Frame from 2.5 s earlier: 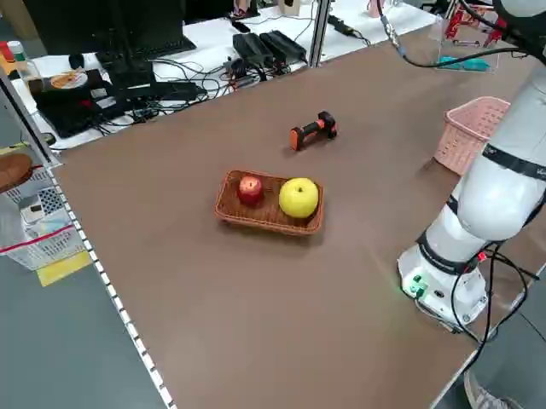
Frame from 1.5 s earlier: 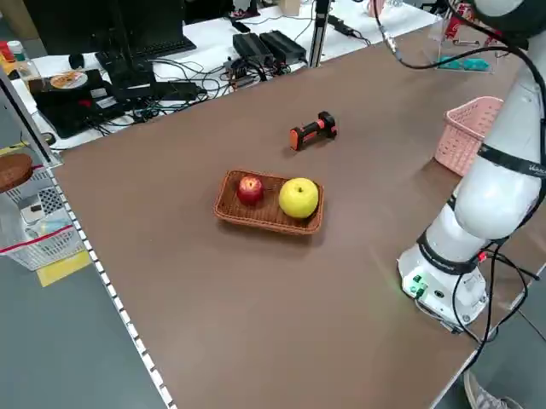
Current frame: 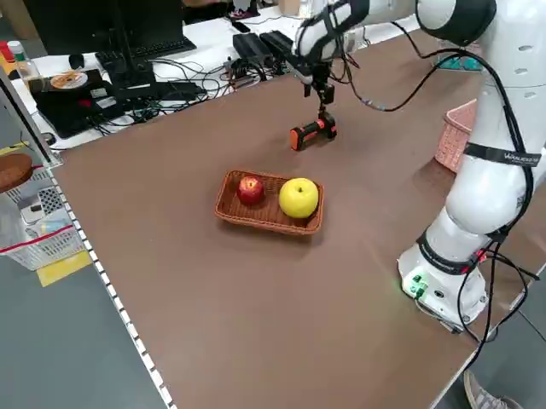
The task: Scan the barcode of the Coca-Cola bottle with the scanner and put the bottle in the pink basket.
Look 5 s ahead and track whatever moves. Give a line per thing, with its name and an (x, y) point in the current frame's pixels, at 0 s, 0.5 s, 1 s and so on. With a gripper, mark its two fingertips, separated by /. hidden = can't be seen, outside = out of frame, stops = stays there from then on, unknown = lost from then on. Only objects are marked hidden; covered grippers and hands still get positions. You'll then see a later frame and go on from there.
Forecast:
black and orange barcode scanner: (313, 130) (313, 130) (313, 130) (313, 130) (311, 130) (310, 128) (312, 118) (321, 88) (332, 61) (347, 51) (351, 51)
left gripper: (322, 117)/(307, 95) (321, 122)/(306, 101) (320, 127)/(304, 106) (320, 131)/(303, 111) (319, 132)/(305, 114) (318, 130)/(307, 117) (317, 121)/(311, 113) (326, 90)/(320, 82) (337, 63)/(331, 55) (352, 53)/(347, 46) (356, 52)/(351, 46)

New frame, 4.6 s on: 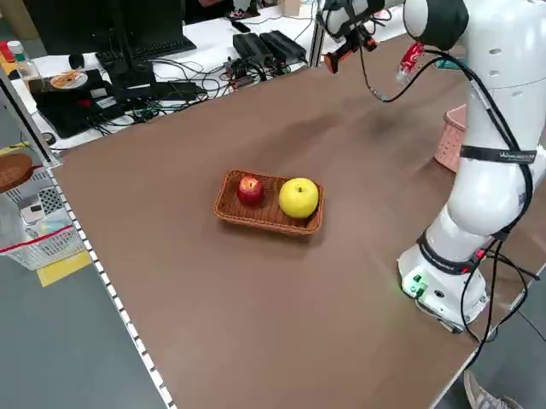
black and orange barcode scanner: (350, 49) (352, 51) (354, 53) (356, 55) (355, 54) (355, 54) (355, 54) (355, 54) (348, 60) (332, 77) (316, 93)
Coca-Cola bottle: (410, 60) (407, 58) (404, 55) (401, 53) (398, 51) (395, 49) (393, 47) (393, 47) (392, 46) hidden hidden
left gripper: (355, 51)/(350, 44) (357, 53)/(351, 46) (359, 55)/(353, 48) (361, 56)/(355, 49) (361, 56)/(355, 49) (360, 56)/(354, 49) (360, 55)/(354, 49) (360, 55)/(354, 49) (354, 62)/(348, 55) (338, 78)/(332, 71) (322, 95)/(316, 88)
right gripper: (418, 39)/(426, 43) (416, 37)/(423, 41) (414, 34)/(421, 39) (412, 32)/(419, 37) (410, 29)/(417, 34) (408, 26)/(415, 32) (407, 25)/(414, 31) (407, 24)/(414, 30) (407, 24)/(414, 30) outside outside

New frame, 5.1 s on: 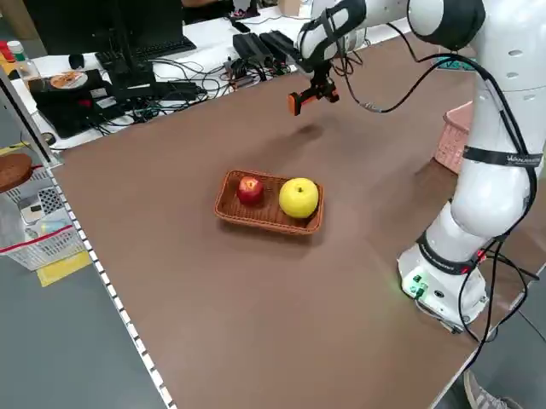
black and orange barcode scanner: (313, 96) (310, 111) (307, 123) (304, 127) stops
left gripper: (319, 98)/(313, 91) (315, 113)/(309, 106) (312, 125)/(306, 118) (311, 129)/(304, 120) (310, 125)/(299, 113) (308, 122)/(295, 106) (292, 114)/(278, 96) (255, 100)/(245, 82) (248, 66)/(232, 55) (279, 21)/(254, 25) (291, 10)/(270, 15)

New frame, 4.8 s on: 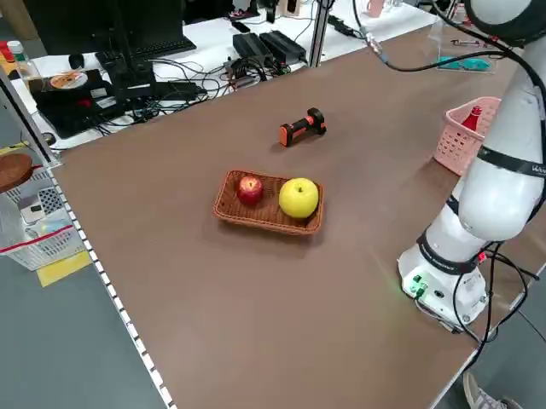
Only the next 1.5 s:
left gripper: (292, 11)/(270, 21) (291, 7)/(270, 7) (289, 9)/(270, 1) (286, 13)/(271, 2)

